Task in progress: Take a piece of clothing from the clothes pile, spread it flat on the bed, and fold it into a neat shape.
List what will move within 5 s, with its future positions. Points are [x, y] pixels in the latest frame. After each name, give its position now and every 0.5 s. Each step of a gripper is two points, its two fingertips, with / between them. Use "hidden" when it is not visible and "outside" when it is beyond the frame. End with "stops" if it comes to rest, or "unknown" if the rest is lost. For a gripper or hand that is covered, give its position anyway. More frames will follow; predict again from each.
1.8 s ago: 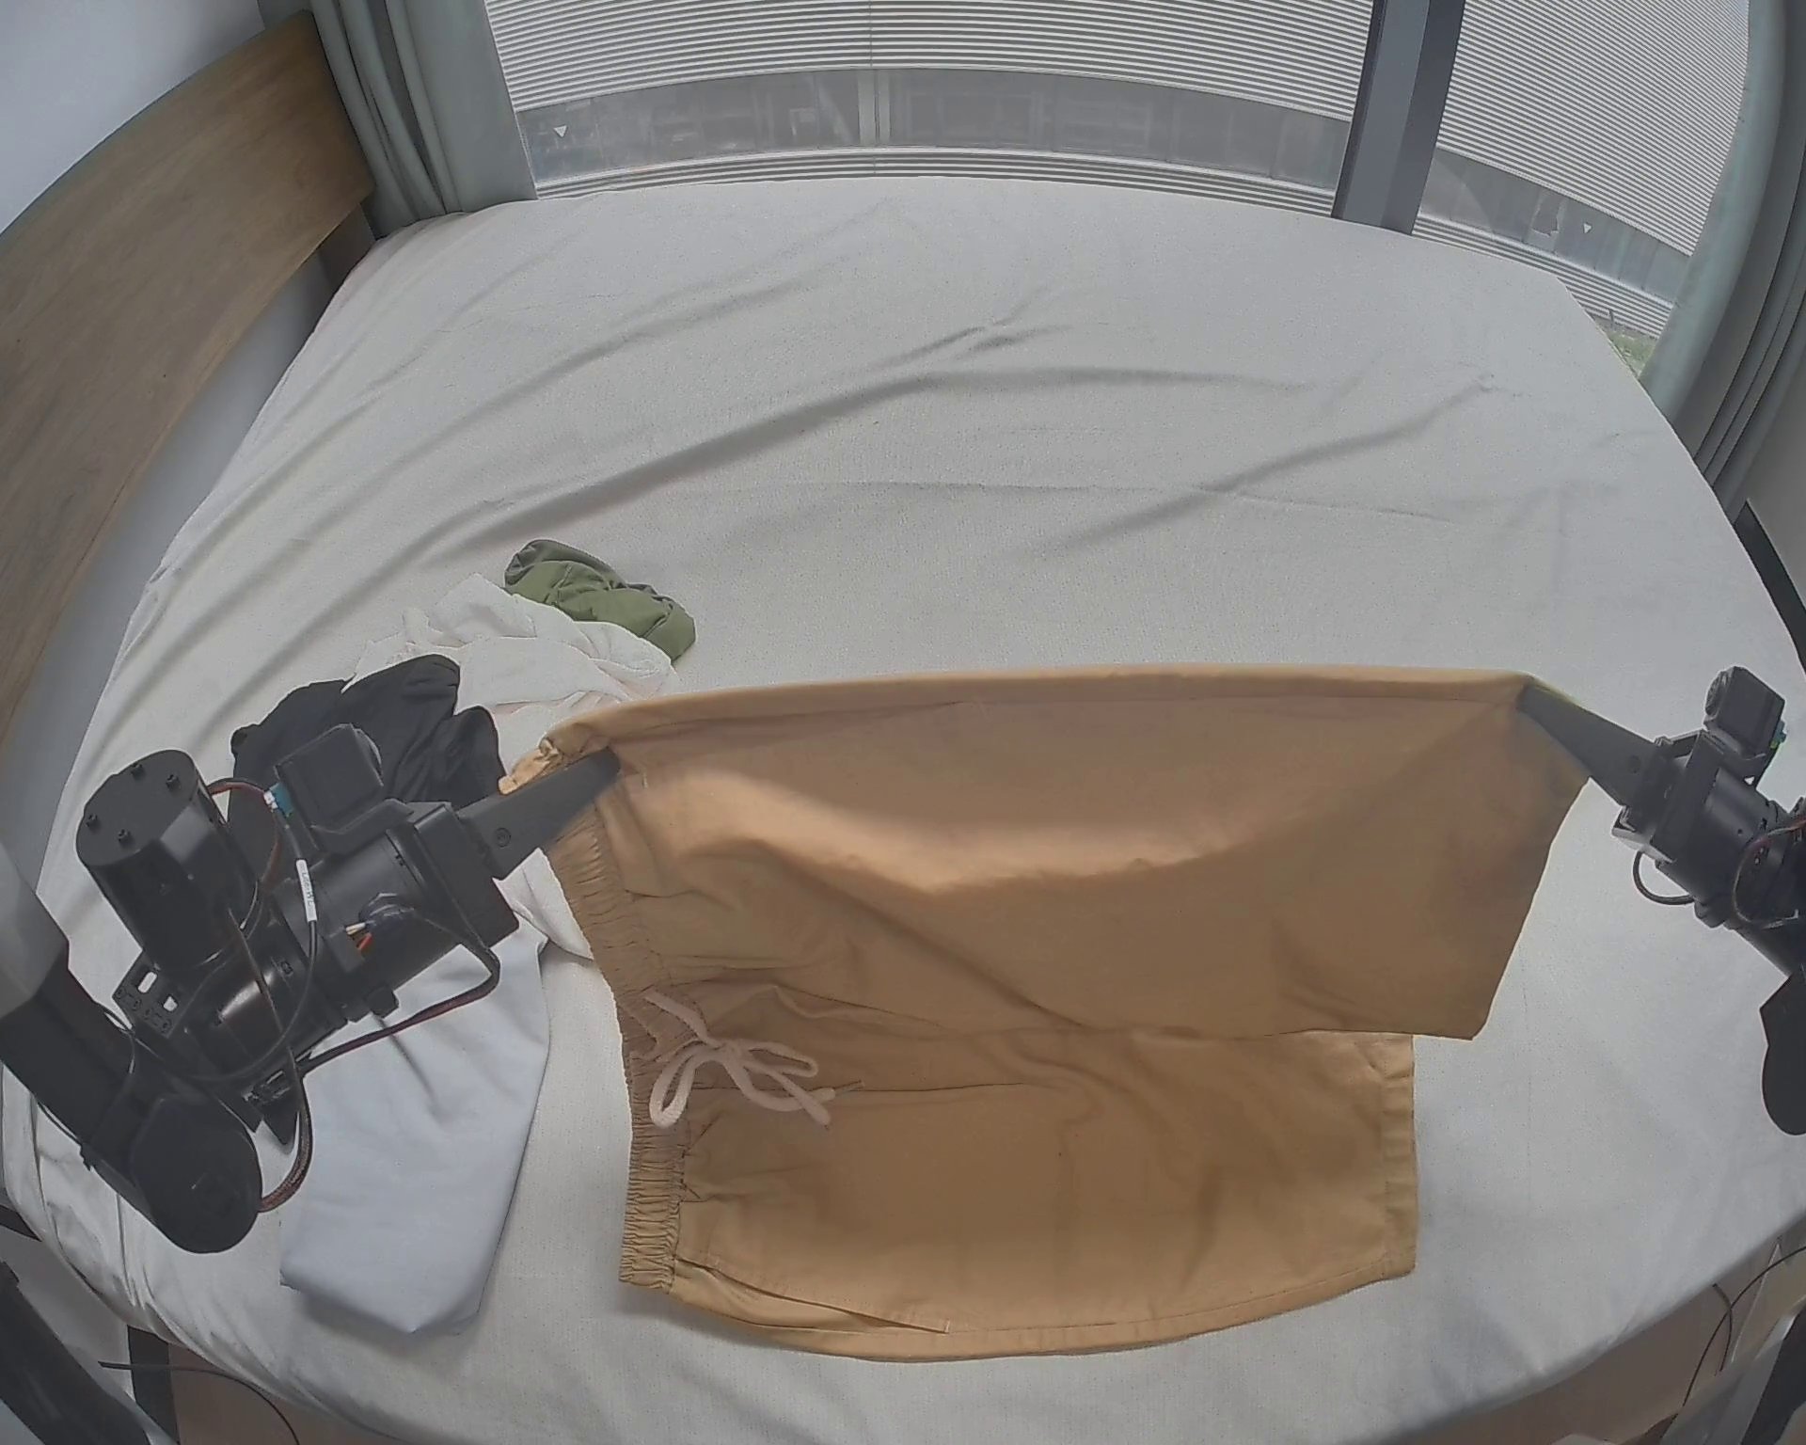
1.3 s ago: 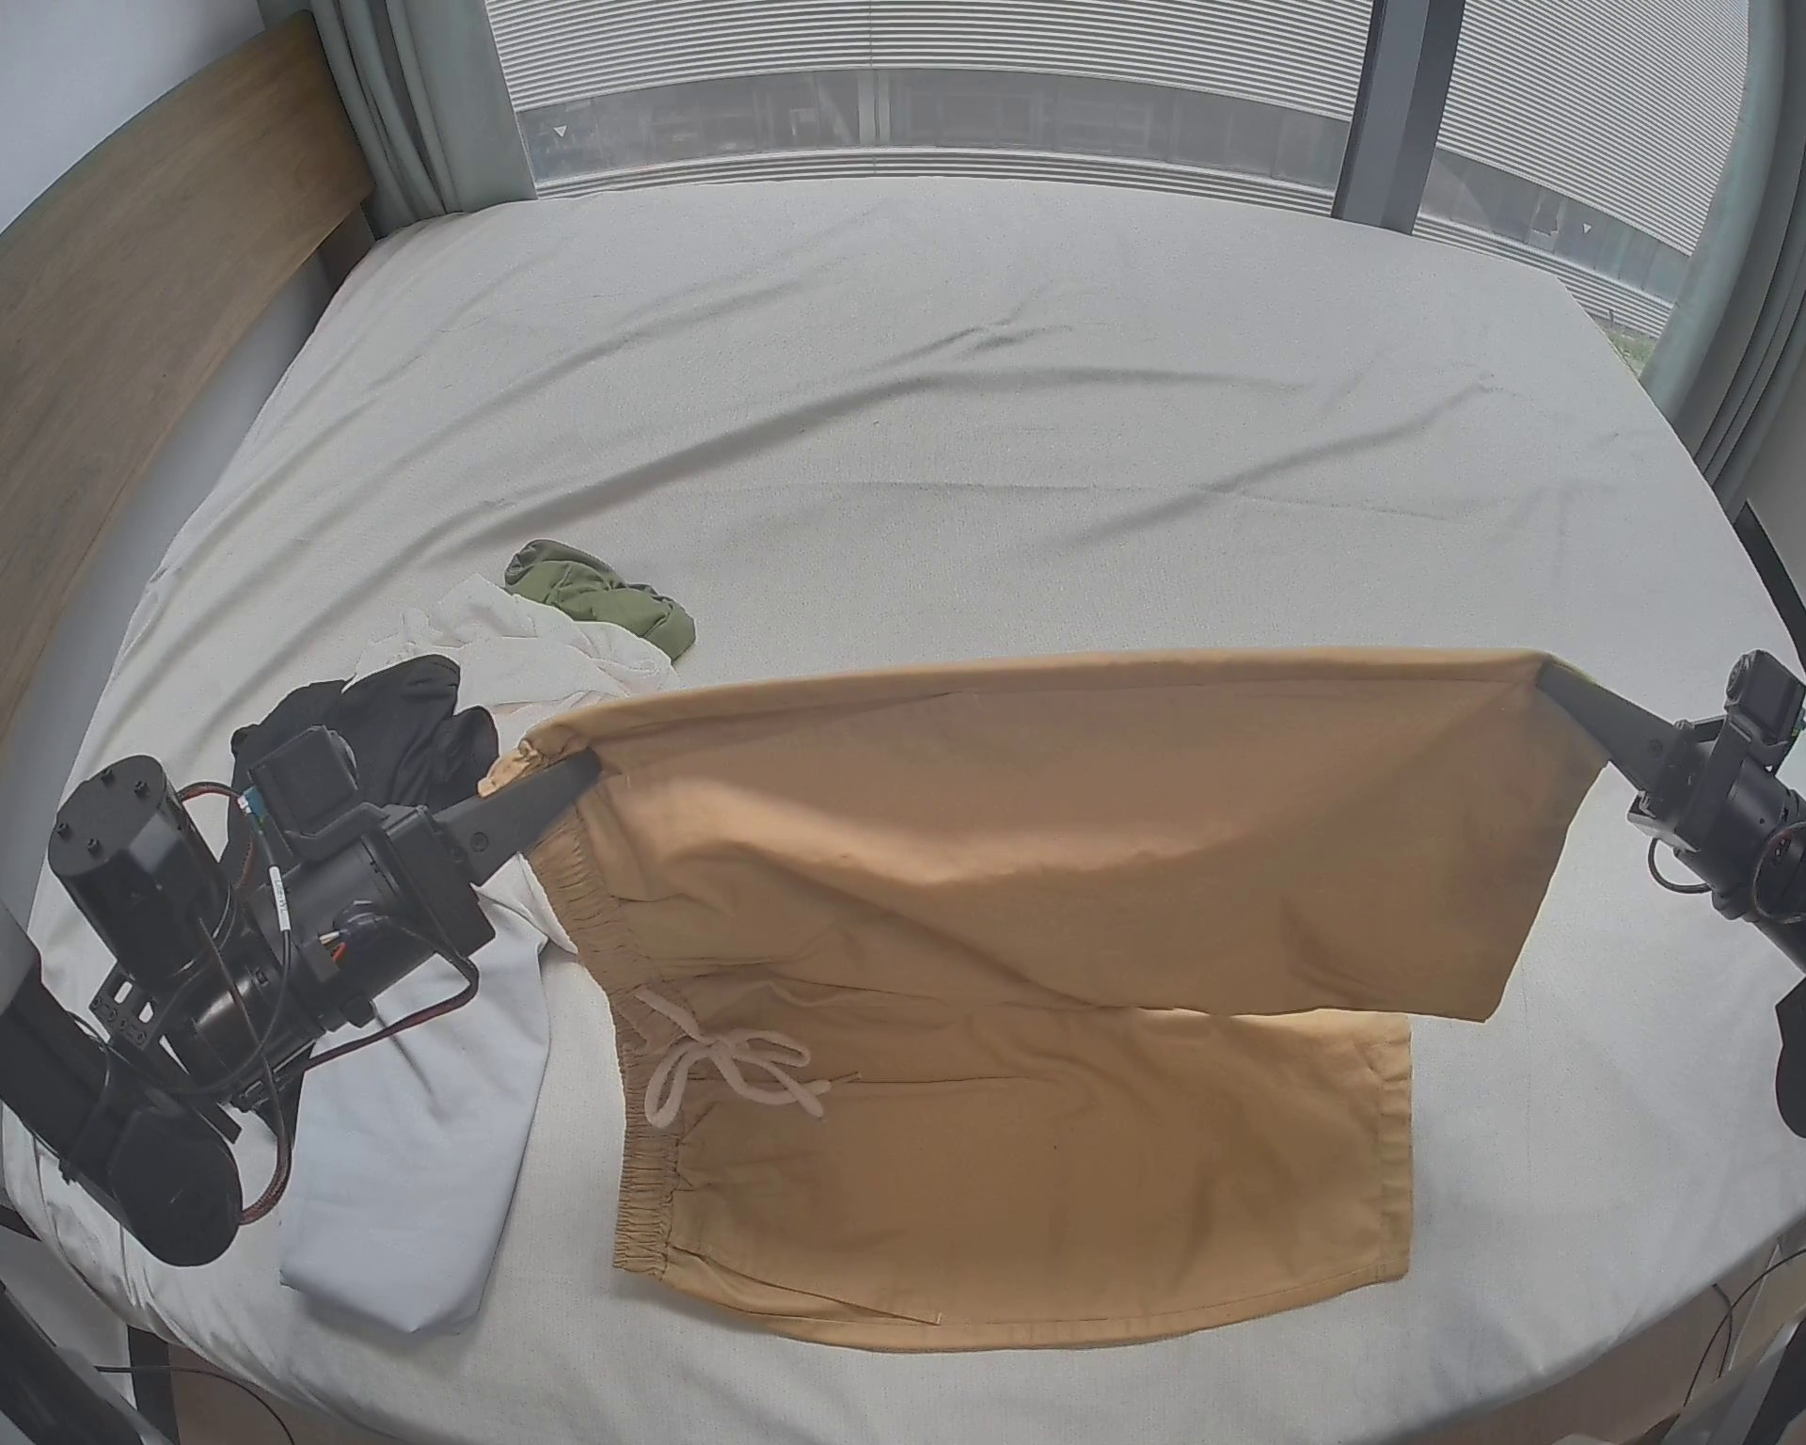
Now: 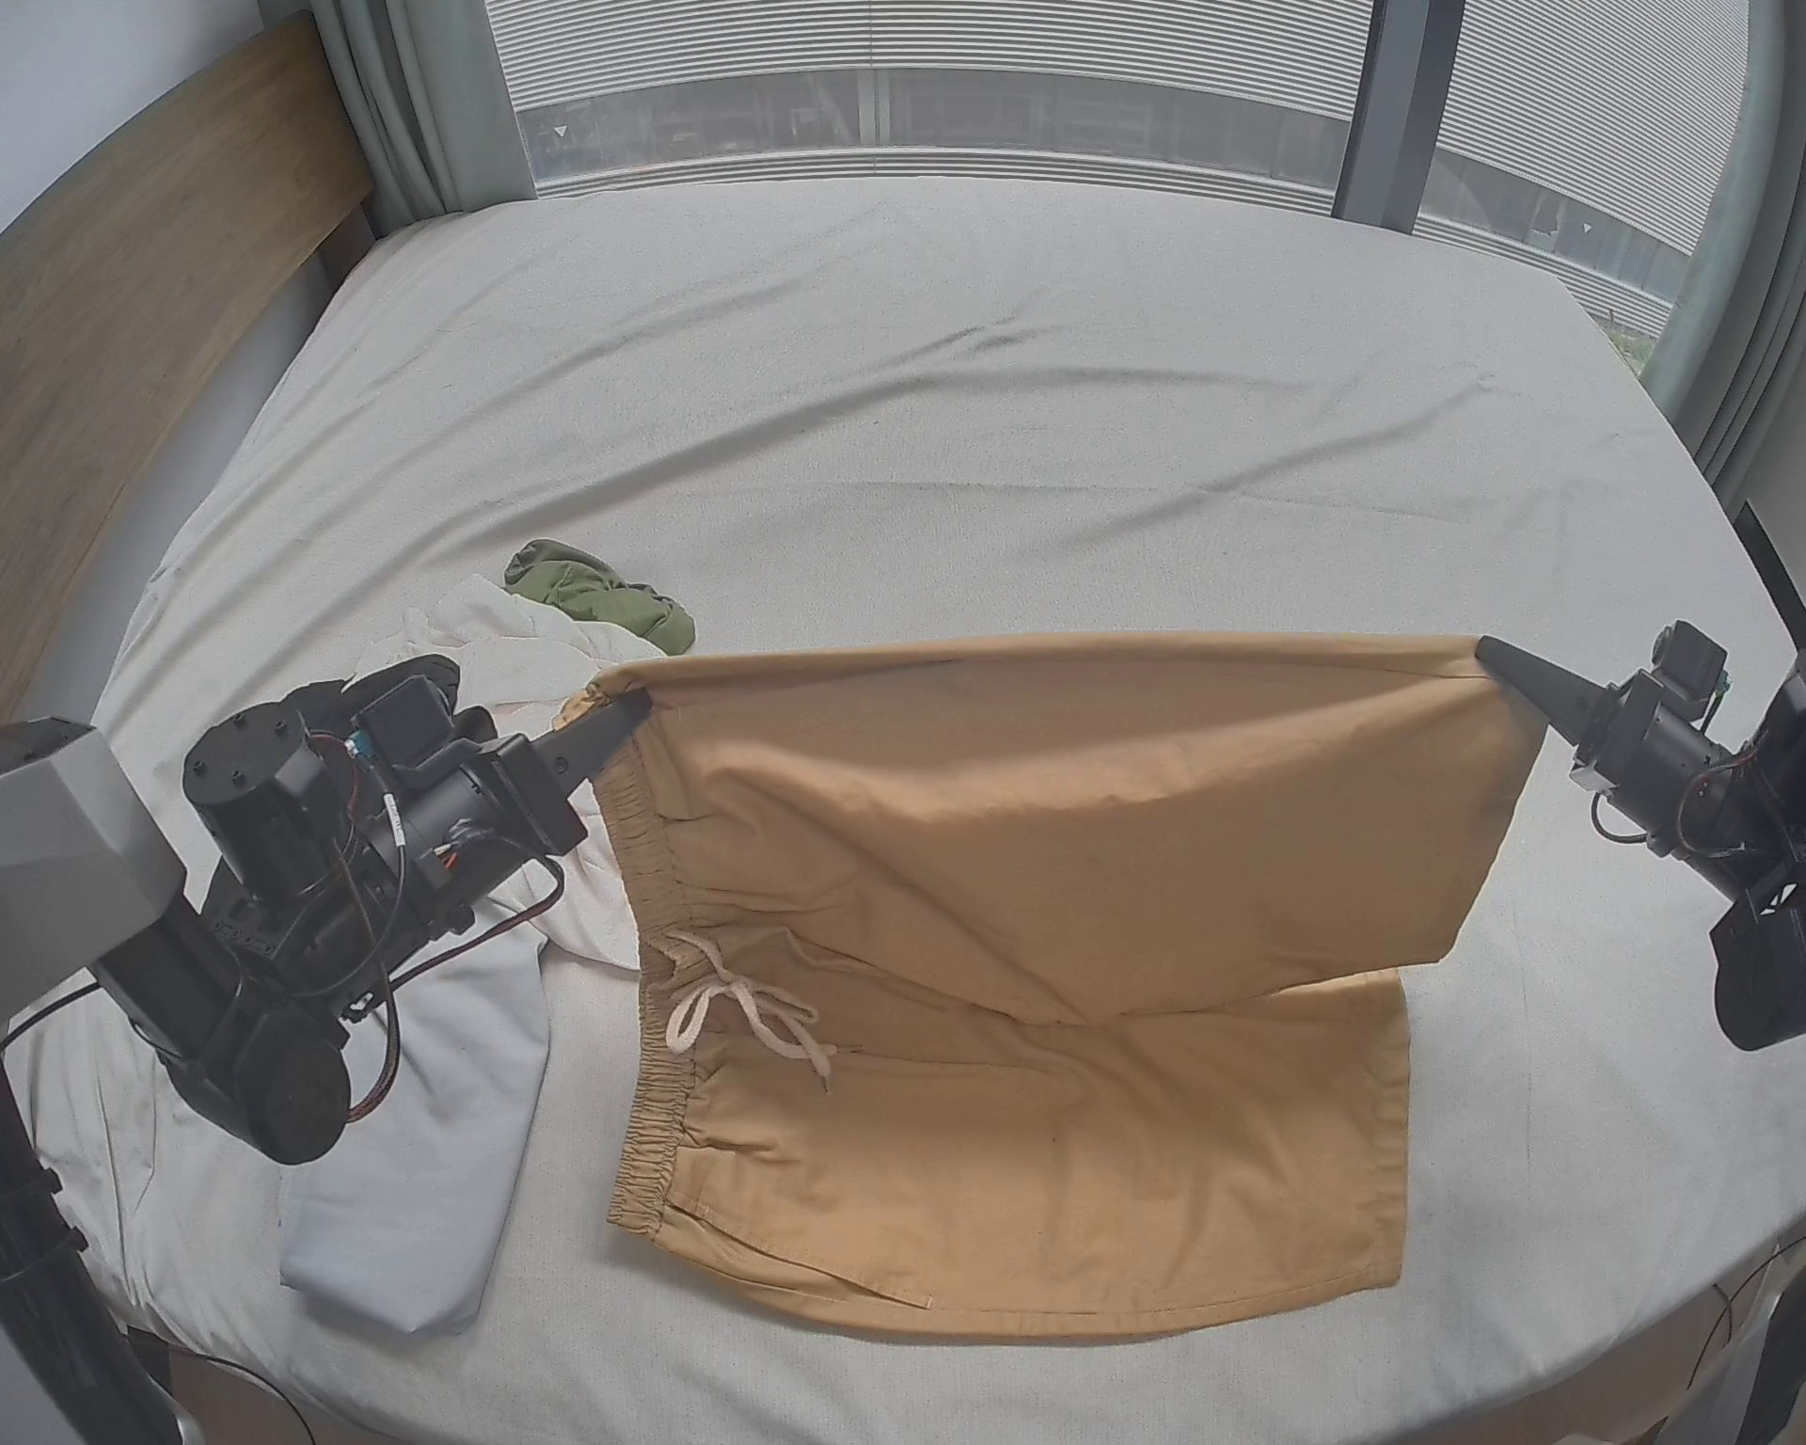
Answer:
tan drawstring shorts: [1036, 962] [1030, 951] [1027, 945] [1018, 963] [1010, 980] stops
robot's left gripper: [630, 691]/[635, 690] [648, 681]/[653, 679] [660, 664]/[664, 662] [631, 664]/[706, 635] [604, 766]/[684, 731] [517, 896]/[592, 864] [514, 1050]/[599, 1055] [572, 1122]/[661, 1129] [590, 1158]/[680, 1163] [600, 1171]/[690, 1177] [611, 1173]/[702, 1180]
robot's right gripper: [1487, 635]/[1487, 636] [1448, 616]/[1448, 618] [1411, 599]/[1411, 600] [1394, 583]/[1409, 610] [1408, 686]/[1430, 710] [1445, 826]/[1472, 835] [1470, 937]/[1504, 928] stops

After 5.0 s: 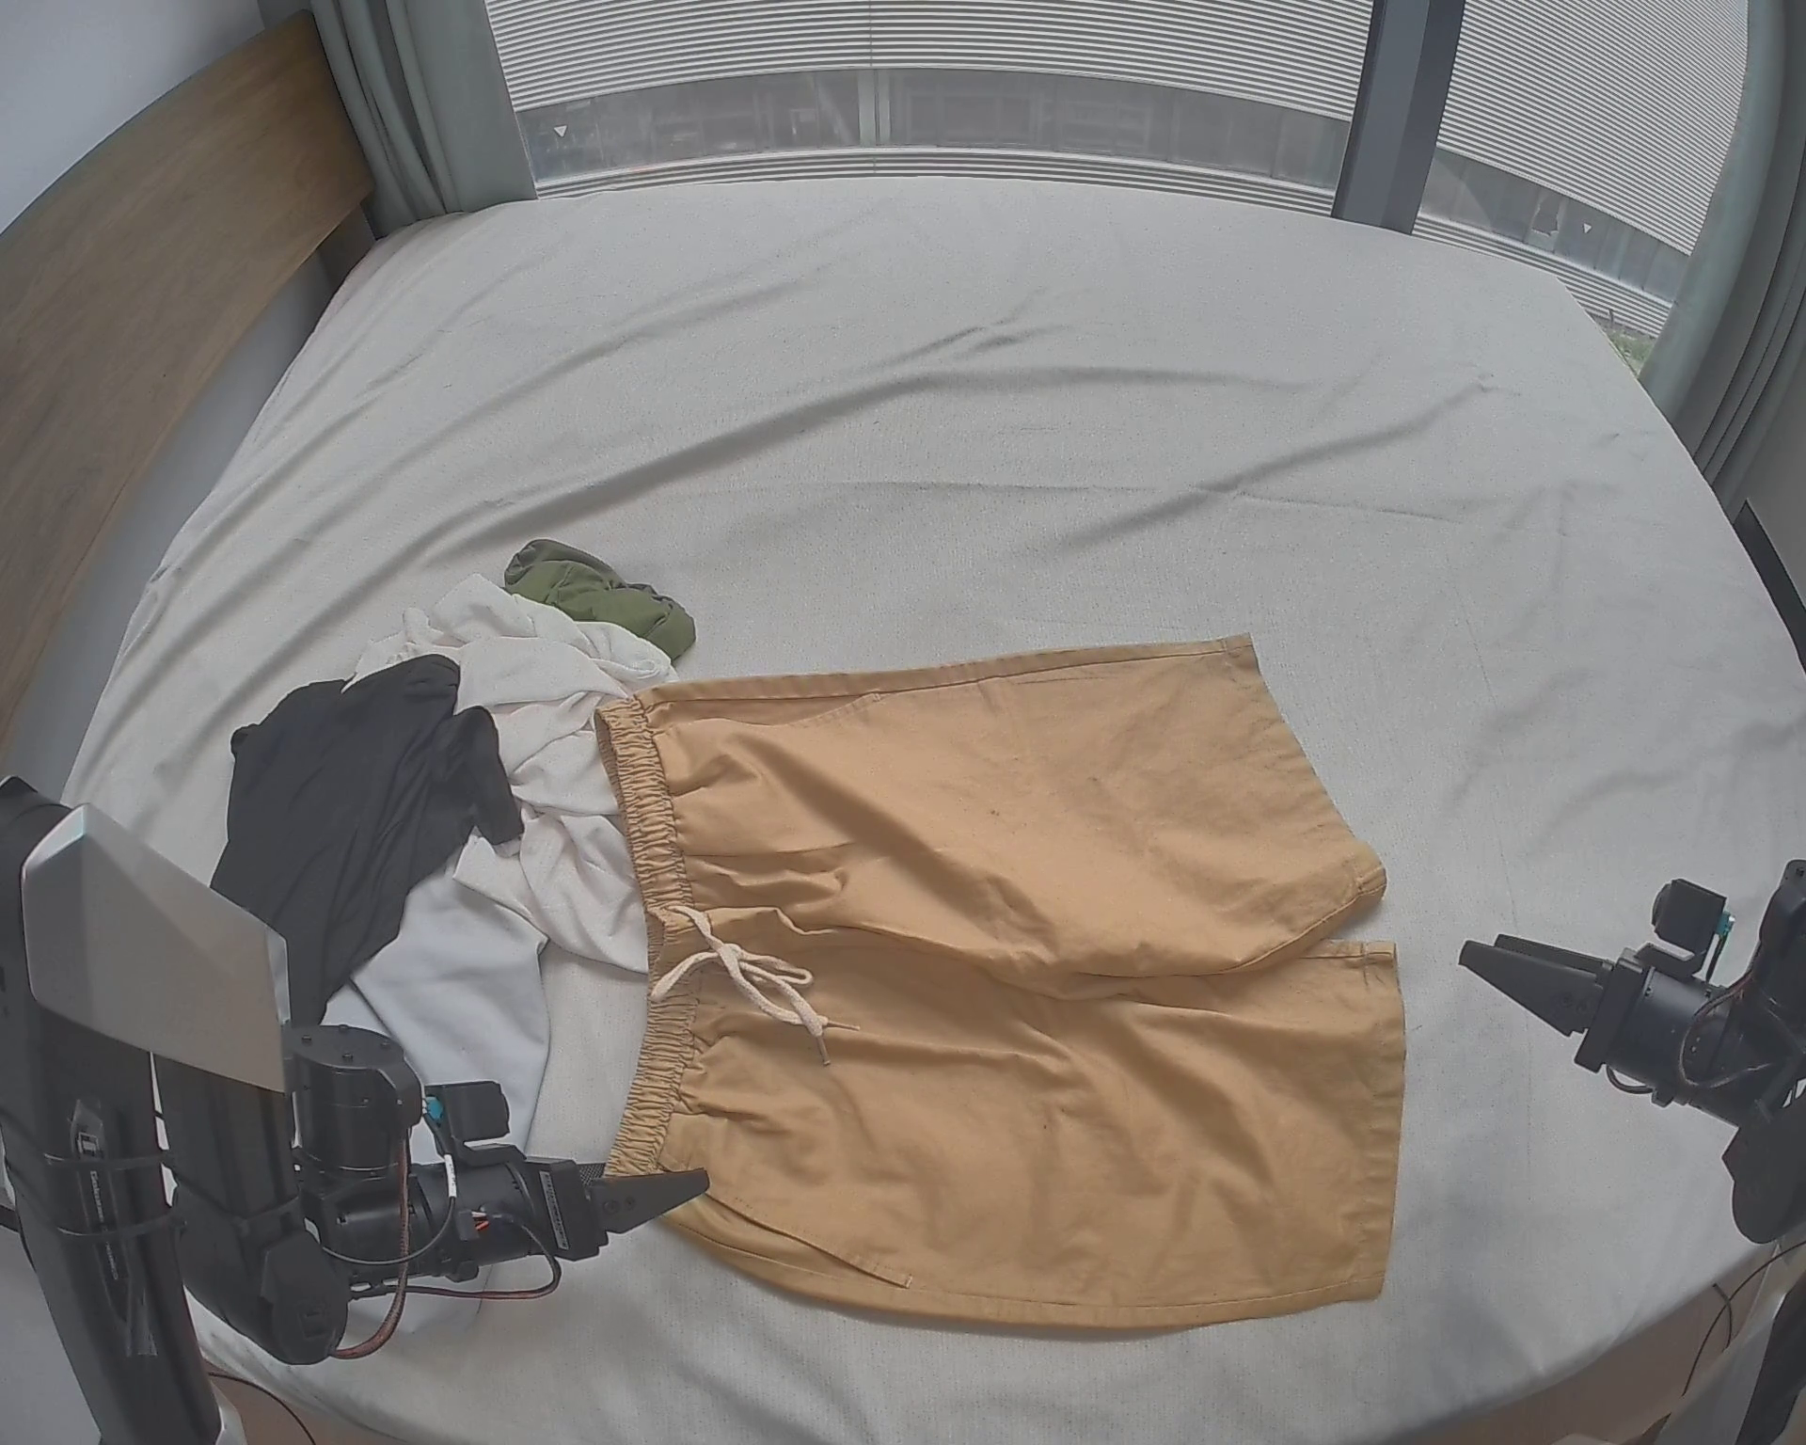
tan drawstring shorts: [1005, 991] [1005, 991] [1005, 991] [1005, 991] [1005, 991] [1005, 991] [1006, 991] [1007, 996] [1009, 1015] [1014, 1042] [1013, 1048]
robot's left gripper: [611, 1173]/[702, 1180] [653, 1169]/[663, 1170] [652, 1170]/[659, 1171] [656, 1165]/[663, 1166] [656, 1165]/[663, 1165] [659, 1165]/[666, 1166] [660, 1166]/[668, 1167] [643, 1194]/[650, 1195] [627, 1257]/[635, 1257] [619, 1295]/[626, 1296] [610, 1318]/[617, 1320]
robot's right gripper: [1471, 943]/[1504, 935] [1471, 949]/[1504, 941] [1420, 1062]/[1464, 1055] [1378, 1191]/[1432, 1182] [1323, 1270]/[1393, 1260] [1304, 1281]/[1376, 1269] [1337, 1276]/[1341, 1276] [1363, 1269]/[1367, 1268] [1370, 1285]/[1374, 1284] [1377, 1321]/[1381, 1320] [1383, 1323]/[1387, 1322]

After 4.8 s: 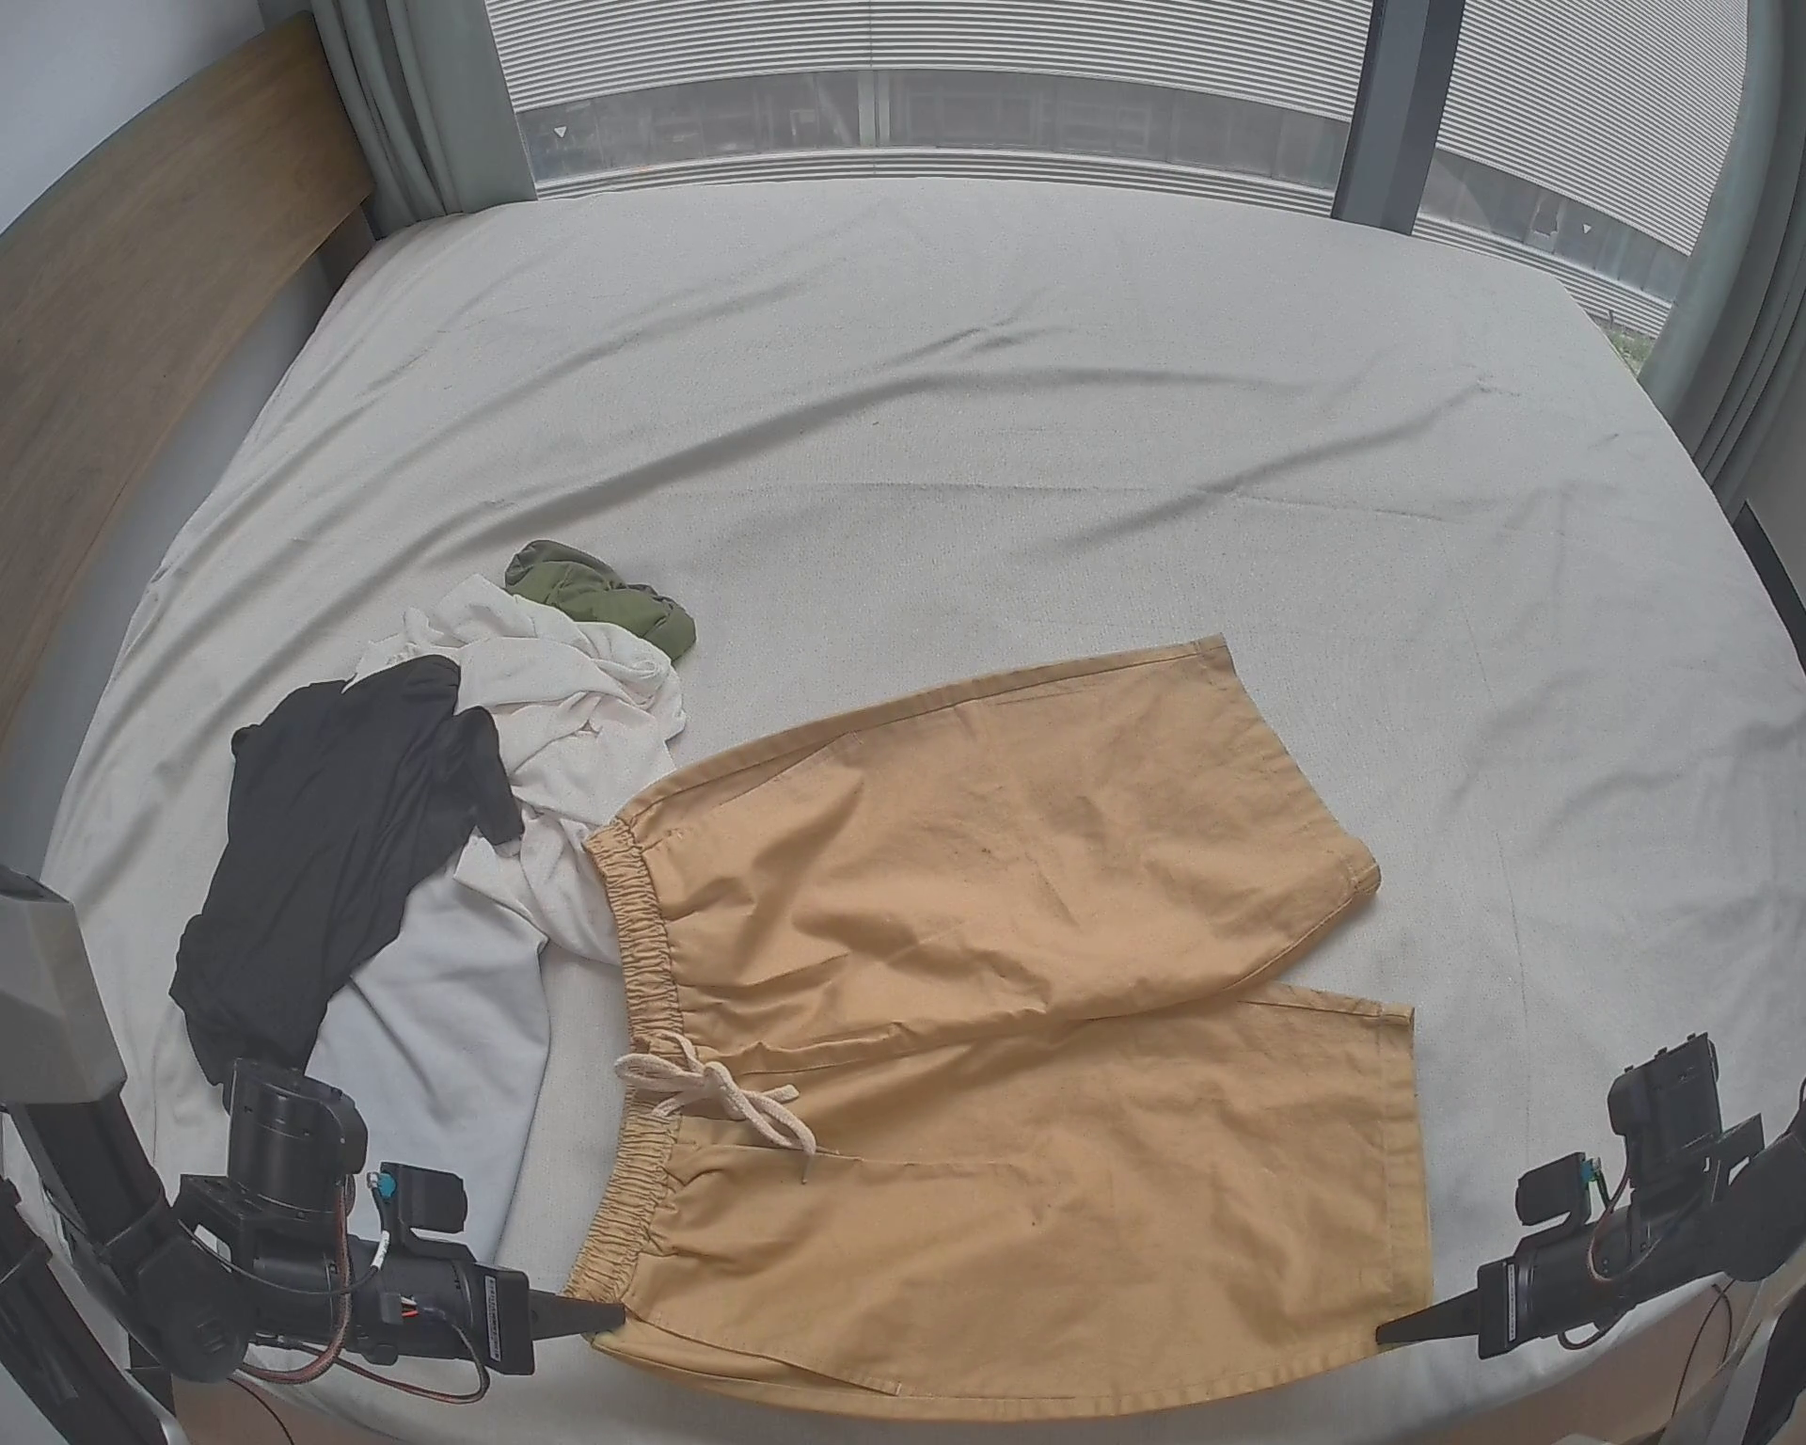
tan drawstring shorts: [1016, 1058] [1009, 1033] [1003, 1007] [1007, 960] [1012, 912] [1010, 883] [1010, 872] [1010, 866] stops
robot's left gripper: [611, 1317]/[618, 1319] [611, 1286]/[619, 1289] [615, 1146]/[622, 1148] [613, 1075]/[620, 1076] [604, 1037]/[610, 1037] [606, 1005]/[612, 1004] [608, 963]/[614, 961] [604, 946]/[609, 943] [602, 920]/[607, 917] [606, 893]/[612, 888] [601, 880]/[607, 875]
robot's right gripper: [1382, 1329]/[1386, 1328] [1387, 1269]/[1390, 1267] [1393, 1143]/[1396, 1141] [1391, 1038]/[1394, 1036] [1420, 873]/[1423, 873] [1409, 758]/[1412, 759] [1388, 713]/[1391, 714] [1368, 670]/[1371, 671] [1345, 652]/[1347, 653] [1308, 626]/[1311, 627] [1284, 621]/[1287, 622]

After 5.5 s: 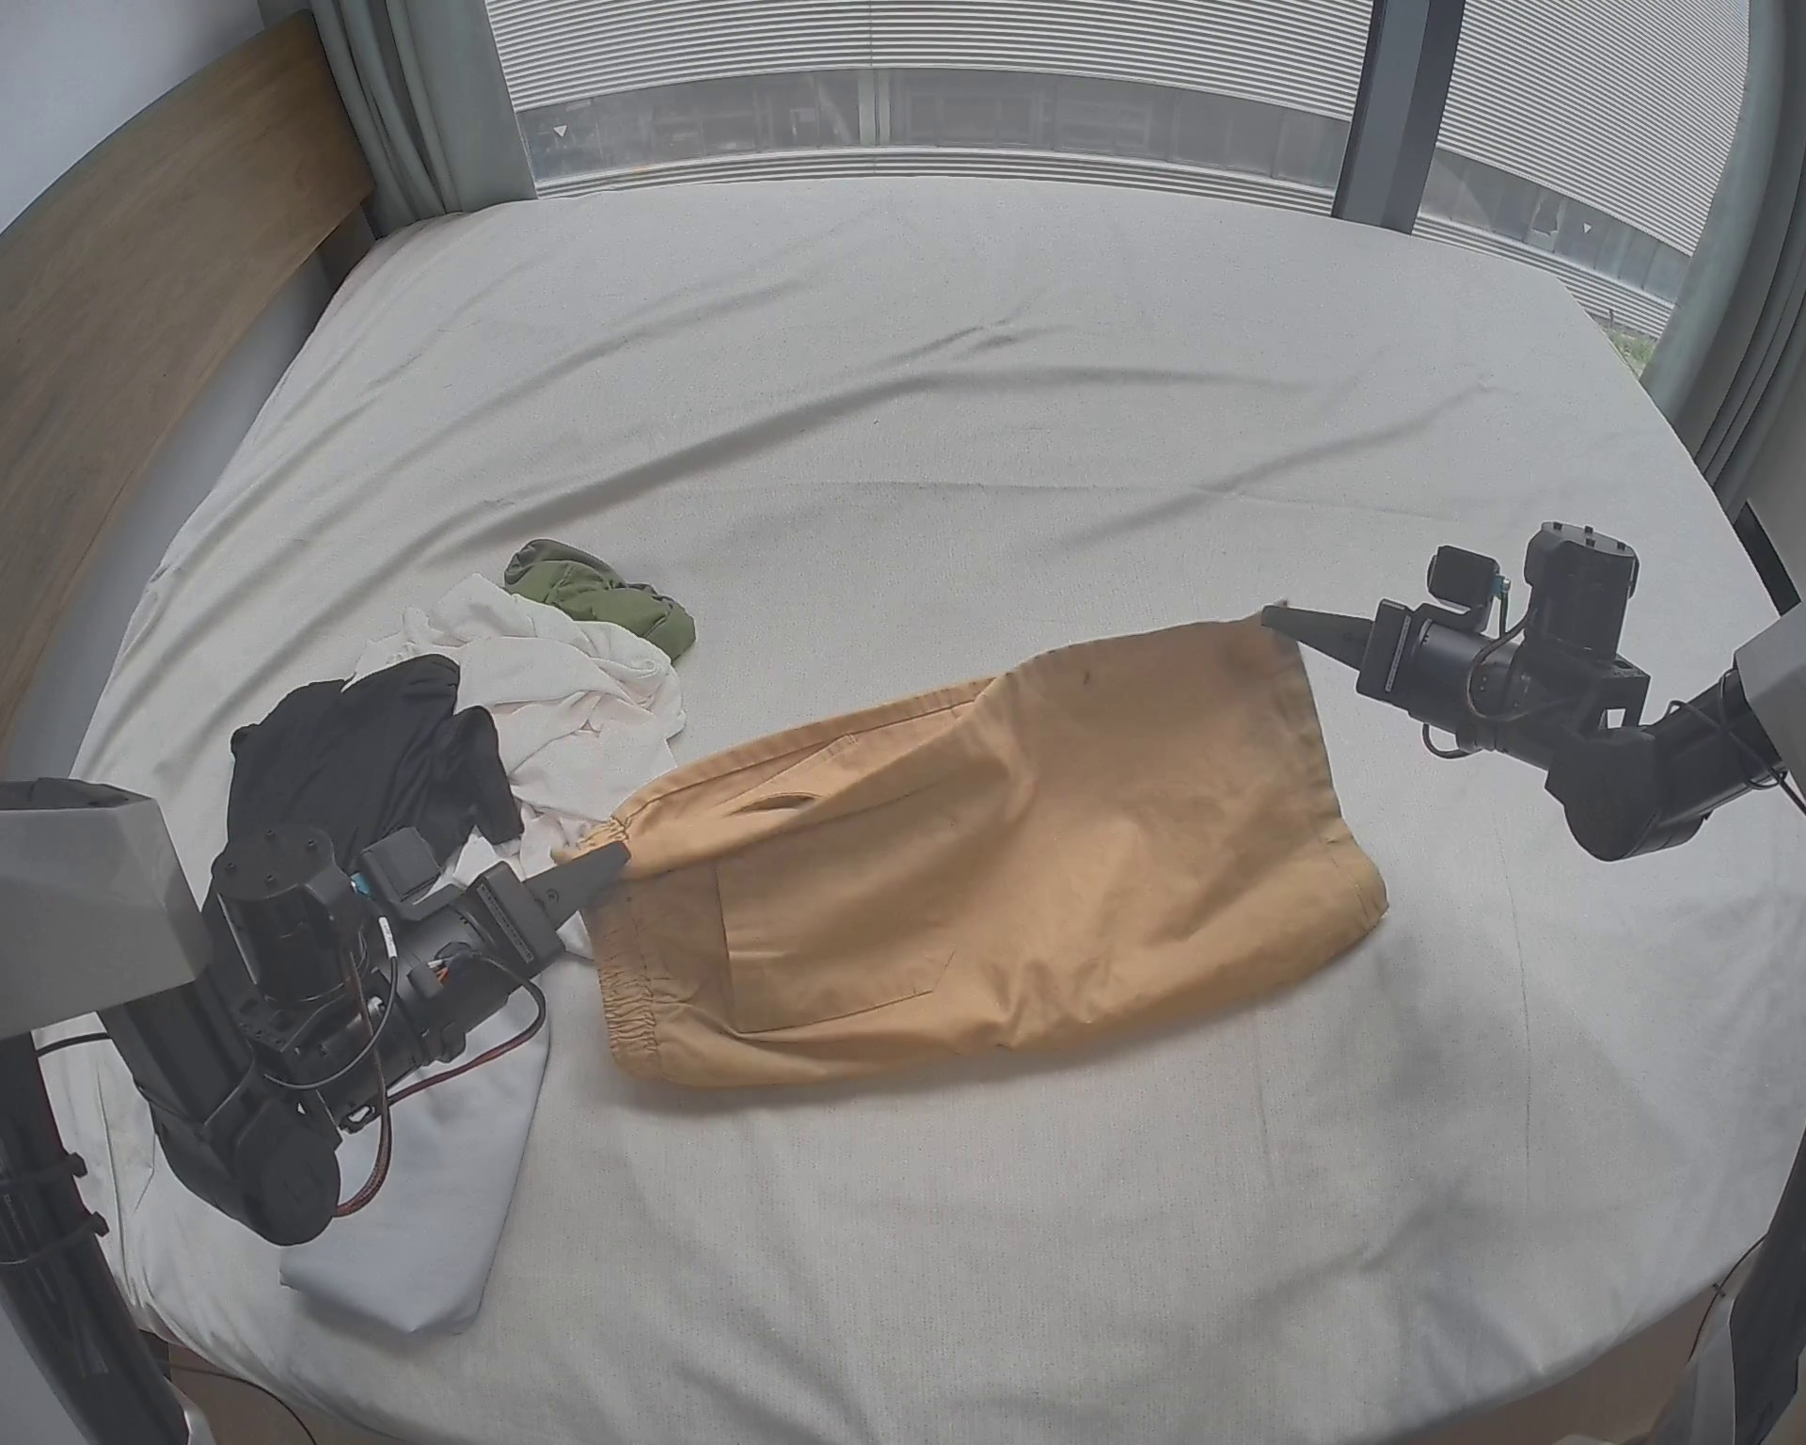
tan drawstring shorts: [999, 861] [985, 875] [985, 875] [985, 875] [985, 875] [985, 875] [986, 877] [990, 883] [1007, 909] [1050, 971] [1072, 989]
robot's left gripper: [579, 878]/[624, 840] [552, 856]/[621, 790] [601, 913]/[674, 858] [620, 930]/[701, 891] [619, 926]/[701, 886] [610, 917]/[689, 874] [604, 912]/[682, 868] [603, 912]/[681, 868] [604, 914]/[682, 870] [607, 921]/[686, 878] [613, 938]/[693, 896]
robot's right gripper: [1264, 603]/[1301, 618] [1267, 620]/[1332, 648] [1310, 799]/[1375, 826] [1321, 900]/[1390, 926] [1273, 914]/[1345, 935] [1201, 879]/[1274, 906] [1203, 895]/[1248, 914] [1213, 936]/[1220, 938] [1251, 979]/[1258, 981] [1305, 1077]/[1312, 1077] [1364, 1093]/[1371, 1094]

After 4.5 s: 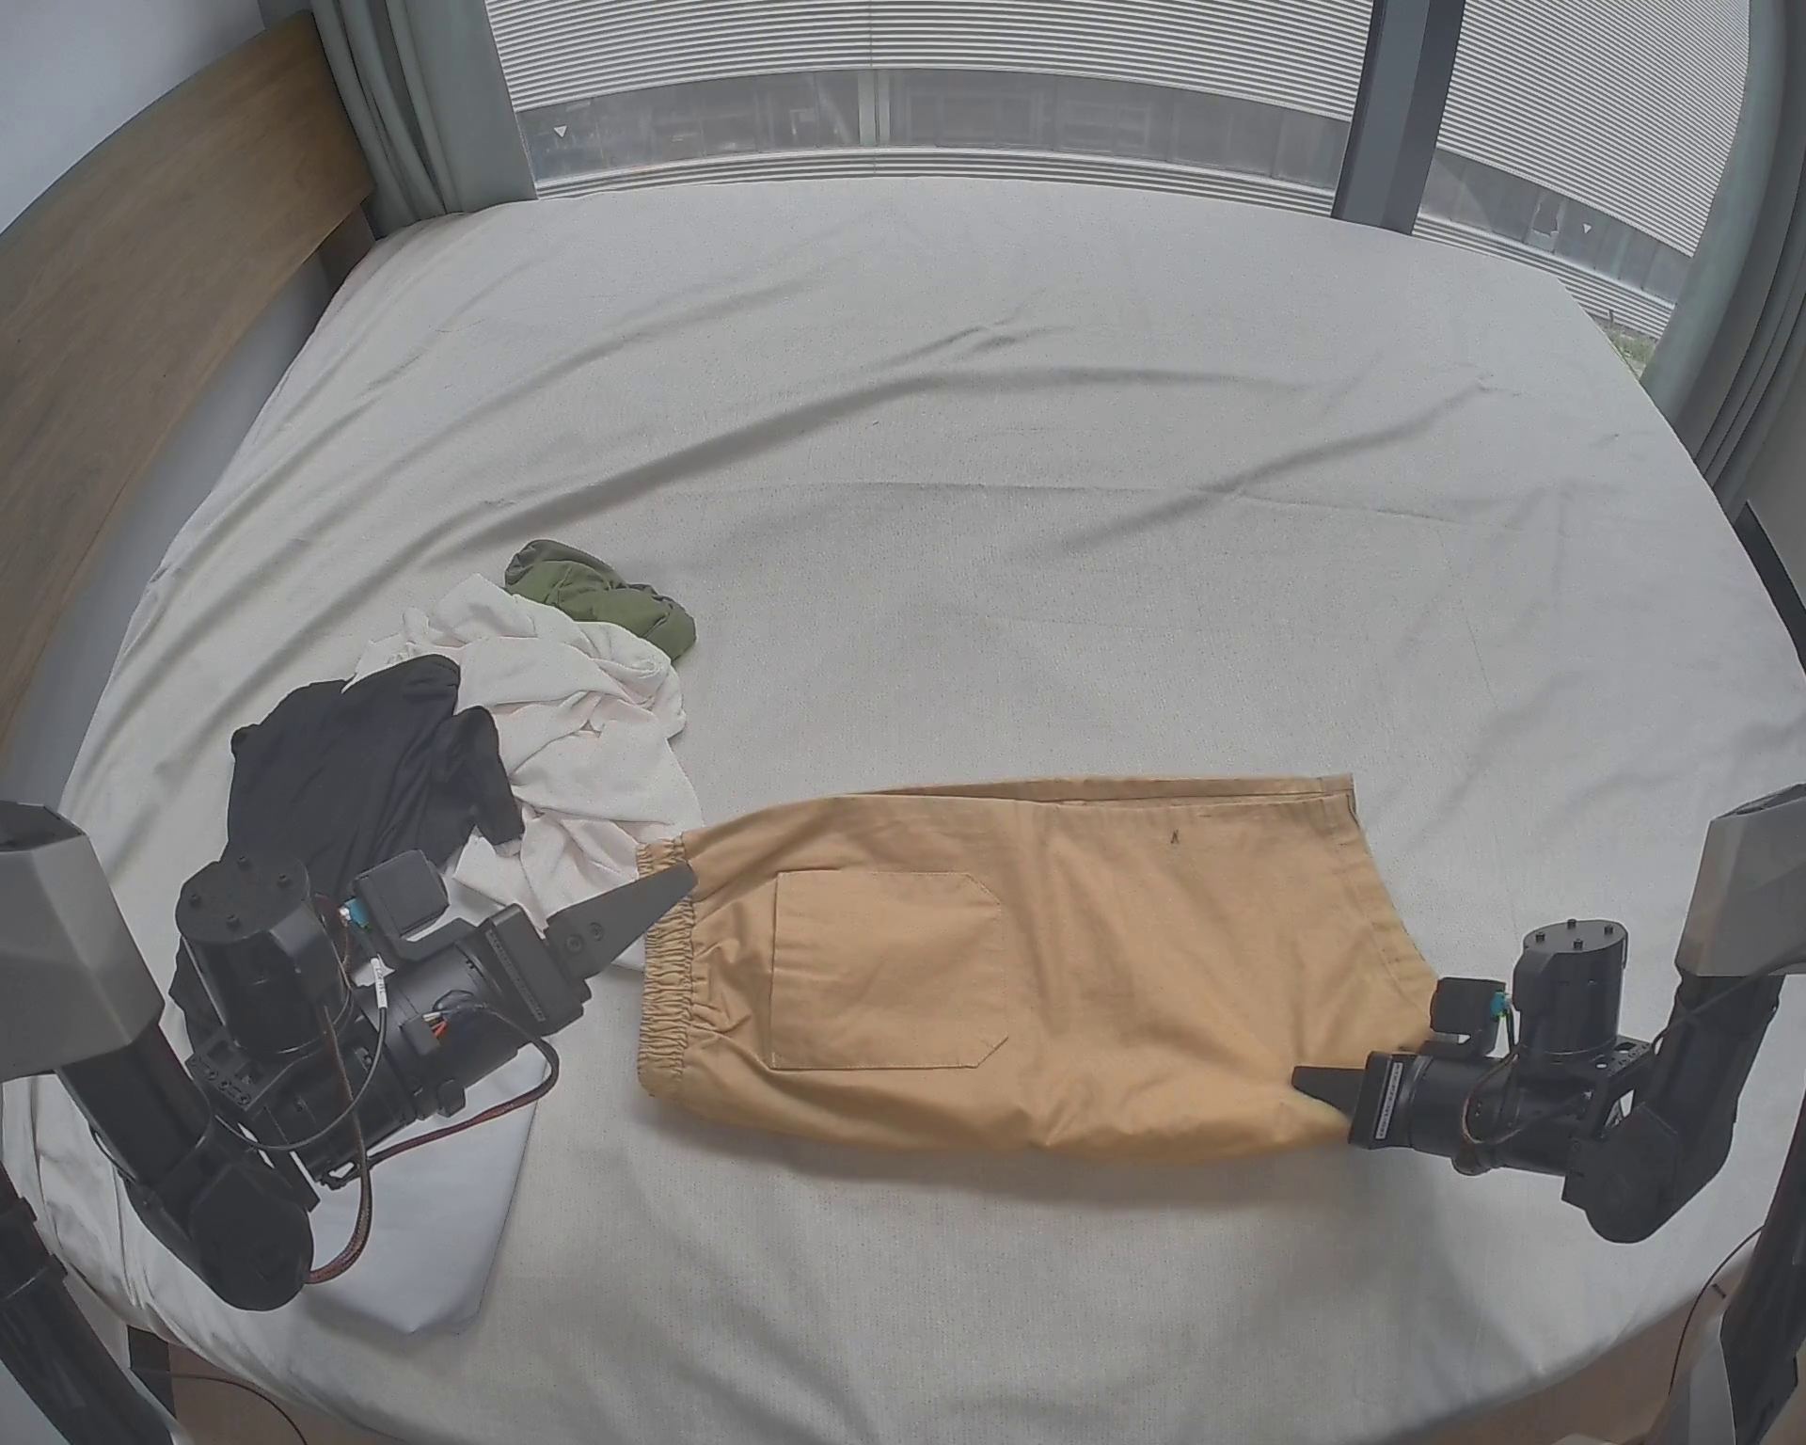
tan drawstring shorts: [1050, 971] [1072, 989] [1094, 1006] [1103, 1013] [1103, 1013] [1103, 1013] [1103, 1013] [1103, 1013] [1103, 1010] [1057, 1035] [1001, 1051]
robot's left gripper: [607, 921]/[686, 878] [613, 938]/[693, 896] [621, 967]/[703, 927] [628, 1012]/[709, 976] [646, 1078]/[736, 1056] [682, 1088]/[773, 1067] [735, 1077]/[826, 1060] [771, 1061]/[854, 1024] [788, 1027]/[798, 1022] [736, 1067]/[747, 1061] [656, 1073]/[666, 1067]
robot's right gripper: [1305, 1077]/[1312, 1077] [1364, 1093]/[1371, 1094] [1387, 1029]/[1475, 1044] [1454, 904]/[1524, 924] [1375, 731]/[1428, 742] [1371, 731]/[1425, 743] [1370, 730]/[1423, 741] [1361, 744]/[1414, 753] [1353, 759]/[1407, 767] stops

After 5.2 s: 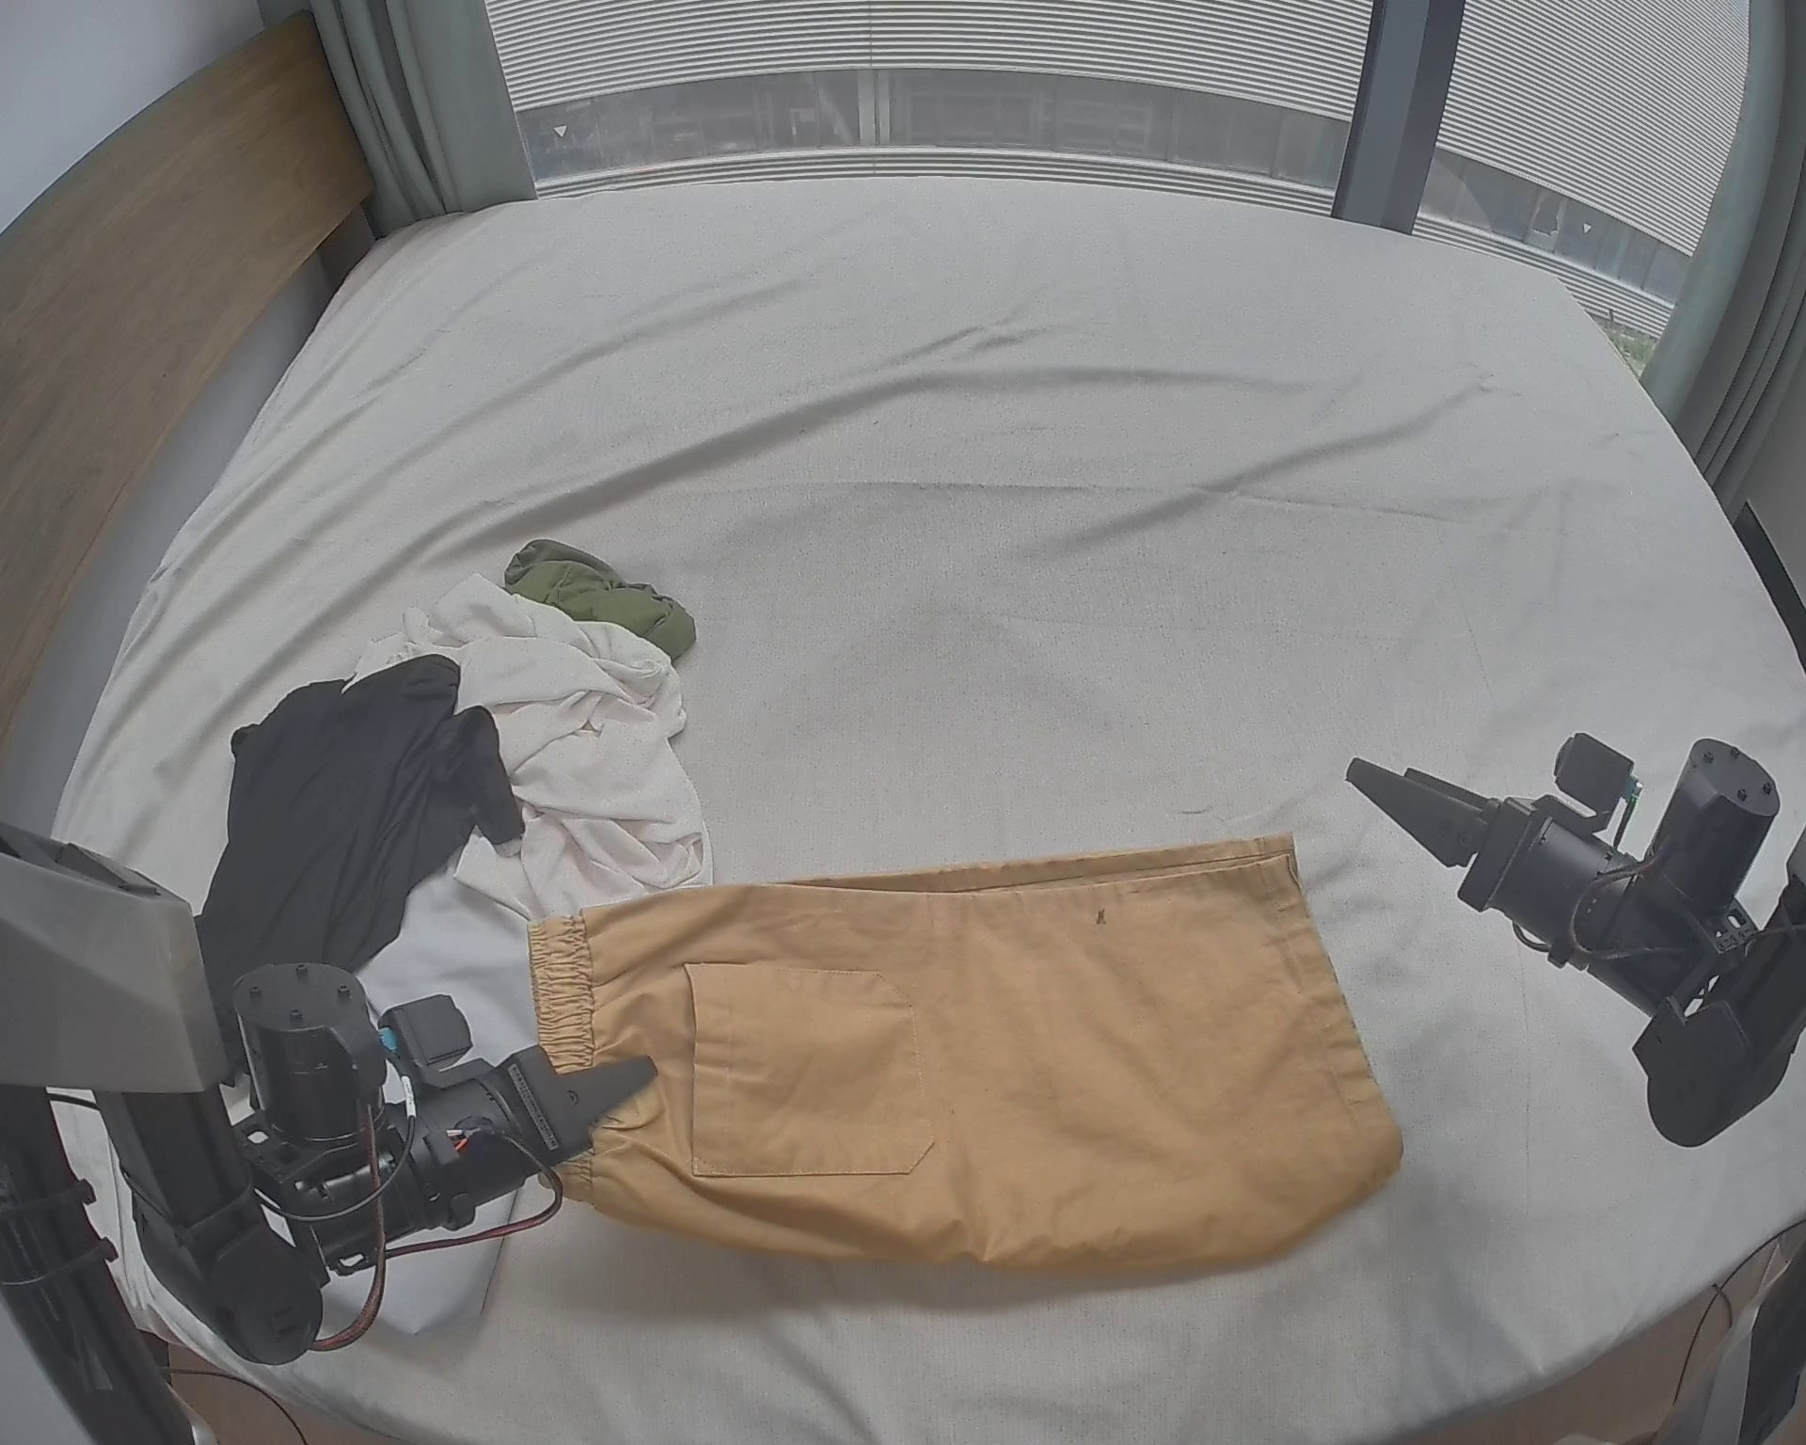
tan drawstring shorts: [976, 1056] [923, 1064] [904, 1064] [953, 1063] [1012, 1059] [1044, 1060] [1060, 1058] [1072, 1056] [1086, 1064] stops
robot's left gripper: [633, 1070]/[644, 1064] [567, 1063]/[576, 1056] [551, 1053]/[560, 1047] [697, 1018]/[707, 1015] [814, 1020]/[825, 1018] [889, 1020]/[901, 1019] [990, 1007]/[1002, 1007] [1062, 1000]/[1074, 999] [1122, 1034]/[1136, 1034] [1129, 1048]/[1142, 1047] [1131, 1046]/[1145, 1045]

